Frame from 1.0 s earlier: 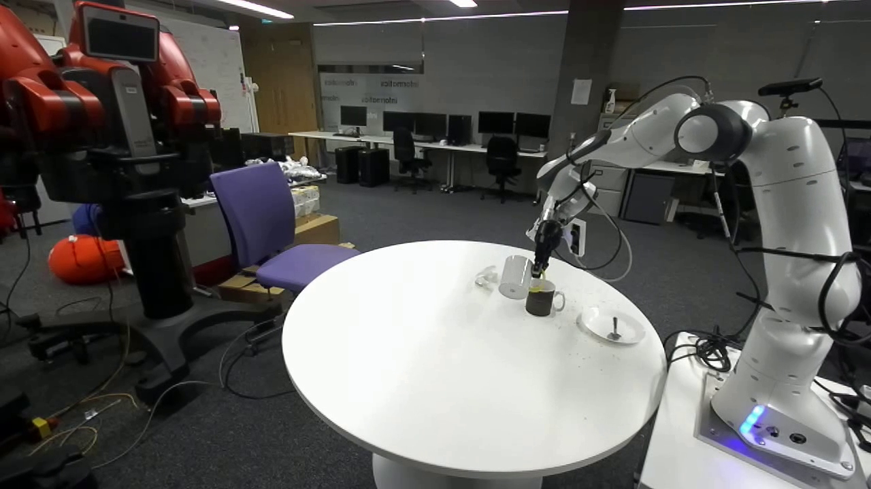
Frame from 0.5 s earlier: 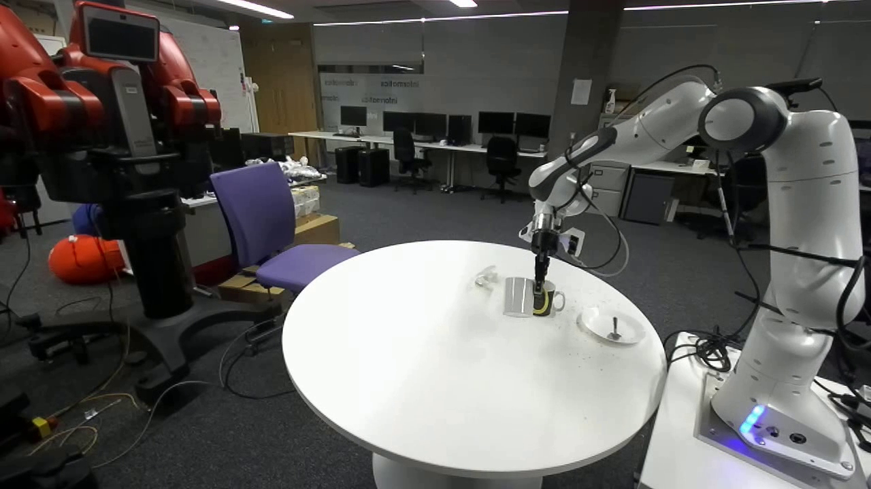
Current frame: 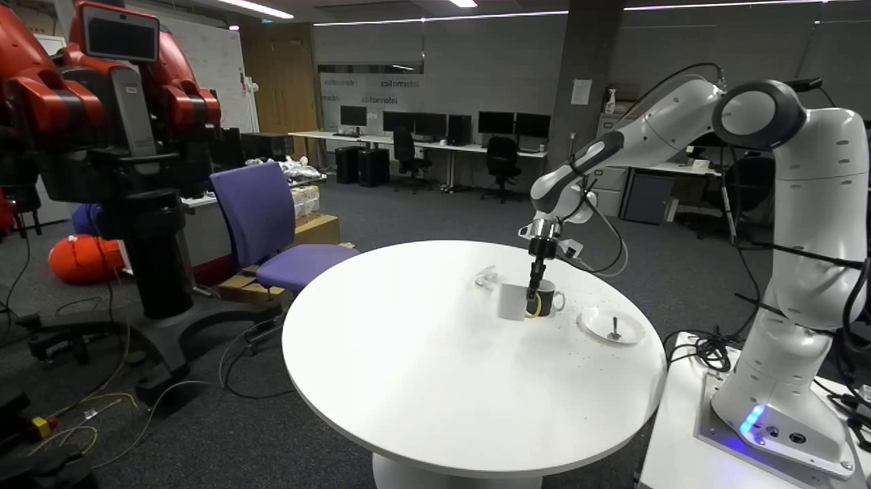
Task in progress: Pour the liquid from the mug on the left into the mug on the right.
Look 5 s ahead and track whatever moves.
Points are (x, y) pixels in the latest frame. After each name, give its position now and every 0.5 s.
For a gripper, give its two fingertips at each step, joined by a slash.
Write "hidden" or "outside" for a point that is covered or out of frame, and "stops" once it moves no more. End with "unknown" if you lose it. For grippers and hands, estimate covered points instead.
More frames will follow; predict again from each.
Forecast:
white mug with yellow handle: (514, 302) (524, 306) (525, 312) (527, 315) (526, 317) (523, 318) stops
gripper: (532, 301)/(531, 301) (540, 304)/(540, 305) (540, 310)/(540, 312) (541, 312)/(541, 315) (541, 313)/(541, 315) (537, 315)/(537, 318) (535, 319)/(535, 321) (534, 313)/(534, 321) (530, 288)/(529, 302) (532, 261)/(530, 272) (539, 227)/(537, 237)

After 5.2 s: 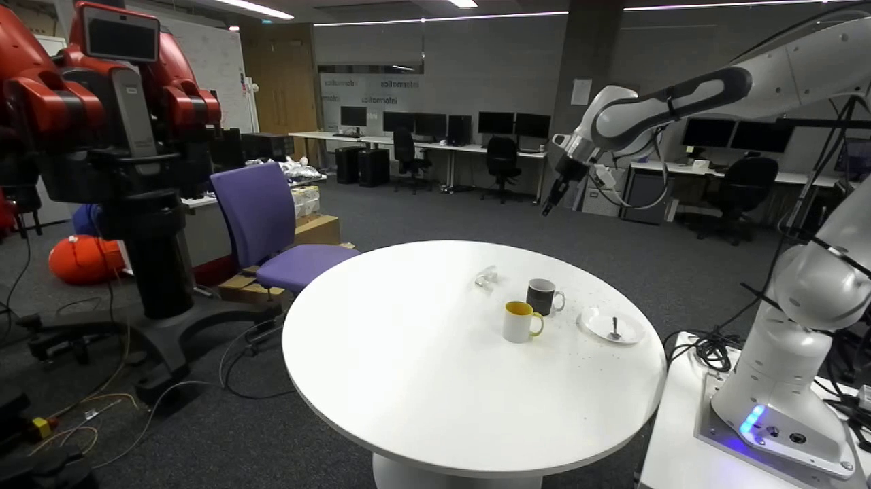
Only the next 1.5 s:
gripper: (544, 210)/(542, 218) (559, 173)/(555, 176) (563, 161)/(558, 161) (563, 161)/(557, 162)

